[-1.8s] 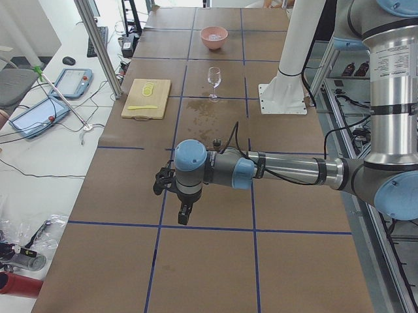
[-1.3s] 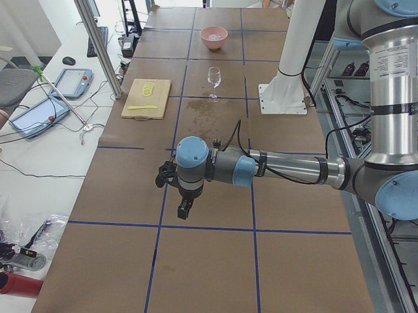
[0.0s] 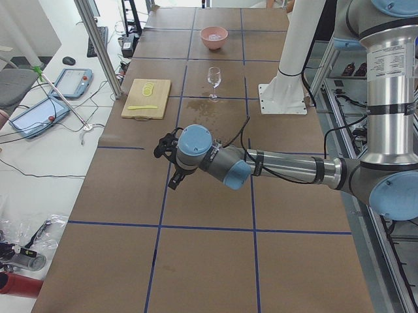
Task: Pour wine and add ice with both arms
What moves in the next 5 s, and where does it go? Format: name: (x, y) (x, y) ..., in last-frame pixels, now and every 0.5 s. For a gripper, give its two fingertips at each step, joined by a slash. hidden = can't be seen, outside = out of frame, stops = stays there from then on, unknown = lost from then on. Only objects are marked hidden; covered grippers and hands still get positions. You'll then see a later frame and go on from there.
robot's left gripper: (176, 183)/(189, 165) (181, 155)/(191, 138) (201, 136)/(209, 121) (209, 140)/(213, 125) (216, 147)/(219, 133) (219, 151)/(222, 137) (218, 154)/(220, 141) (216, 157)/(218, 144) (214, 156)/(216, 146) (213, 153)/(214, 150) (211, 149)/(212, 146)

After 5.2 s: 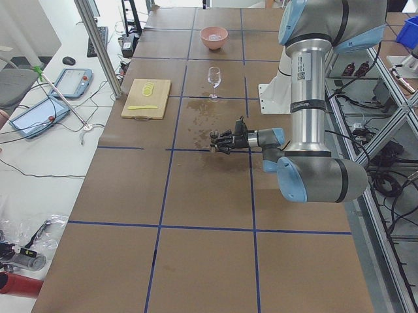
small steel jigger: (214, 142) (213, 128) (213, 114) (213, 101) (211, 90) (210, 79) (211, 75) (211, 73) stops
robot's left gripper: (211, 145)/(211, 142) (211, 126)/(212, 123) (211, 110)/(212, 108) (210, 104)/(211, 102) (208, 93)/(210, 92) (207, 80)/(209, 79) (207, 77)/(208, 77) (207, 75)/(208, 76) (207, 74)/(208, 75) stops
robot's right gripper: (205, 10)/(205, 6) (205, 10)/(205, 6) (206, 16)/(206, 12) (212, 27)/(212, 23) stops

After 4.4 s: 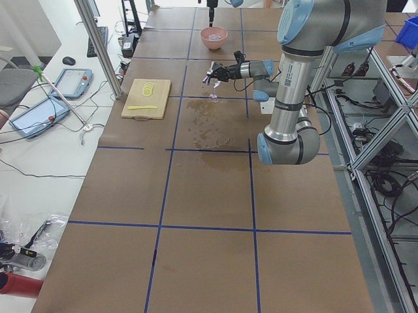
small steel jigger: (210, 73) (211, 71) (211, 68) (211, 66) (210, 84) (208, 104) (207, 124) (208, 139) (211, 154) (213, 165) (215, 166)
robot's left gripper: (207, 75)/(208, 77) (206, 73)/(207, 76) (205, 71)/(206, 74) (205, 68)/(206, 71) (202, 65)/(203, 68) (200, 85)/(201, 87) (201, 119)/(203, 121) (205, 150)/(207, 149) (208, 165)/(210, 162) (209, 169)/(211, 166) (211, 172)/(213, 169)

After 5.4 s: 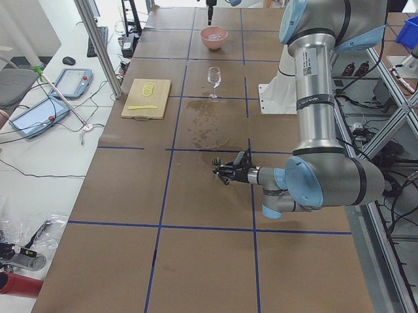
robot's left gripper: (214, 171)/(215, 168) (215, 171)/(217, 168) (215, 171)/(217, 168) (216, 171)/(218, 167) (217, 171)/(219, 167) (217, 173)/(221, 166) (223, 178)/(233, 166) (234, 182)/(245, 169) (231, 207)/(243, 193) (208, 212)/(217, 195) (201, 209)/(211, 191)
robot's right gripper: (210, 26)/(210, 21) (210, 26)/(210, 21) (210, 26)/(210, 21) (210, 26)/(211, 21) (210, 26)/(211, 21) (210, 26)/(211, 21) (210, 26)/(211, 21) (210, 25)/(211, 20) (213, 26)/(214, 21) (215, 31)/(216, 26) (214, 37)/(215, 31)

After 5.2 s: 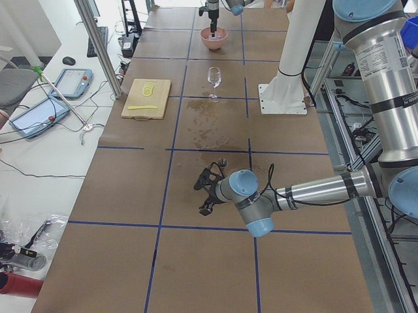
clear ice cube: (214, 37) (214, 37) (213, 35) (211, 30) (201, 25) (202, 38) (206, 49) (209, 57) (213, 65) (214, 76) (214, 82)
robot's left gripper: (201, 209)/(211, 191) (201, 208)/(211, 191) (201, 207)/(211, 190) (201, 207)/(211, 189) (203, 208)/(213, 190) (198, 212)/(206, 193) (190, 203)/(196, 183) (190, 203)/(199, 184) (189, 204)/(198, 184) (190, 209)/(200, 191) (175, 217)/(187, 198)
robot's right gripper: (214, 38)/(215, 32) (214, 39)/(215, 34) (215, 38)/(216, 37) (213, 33)/(213, 31) (201, 26)/(202, 25) (202, 38)/(203, 38) (212, 59)/(213, 58) (215, 68)/(217, 67) (215, 69)/(218, 67) (214, 62)/(220, 58) (209, 46)/(215, 42)

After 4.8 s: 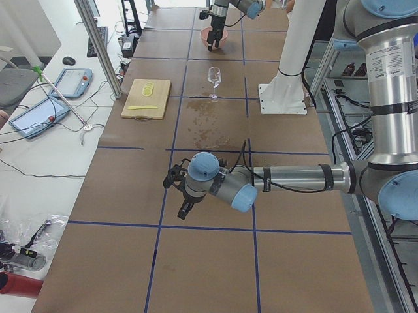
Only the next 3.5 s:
robot's left gripper: (183, 215)/(194, 196) (168, 219)/(179, 197) (169, 215)/(179, 193) (173, 215)/(183, 192) (172, 210)/(182, 188) (175, 220)/(184, 197) stops
robot's right gripper: (212, 52)/(218, 49) (206, 37)/(210, 32) (204, 22)/(206, 16) (208, 12)/(206, 5) (209, 9)/(207, 3) (209, 10)/(208, 3) (208, 13)/(206, 7) (206, 11)/(204, 6)

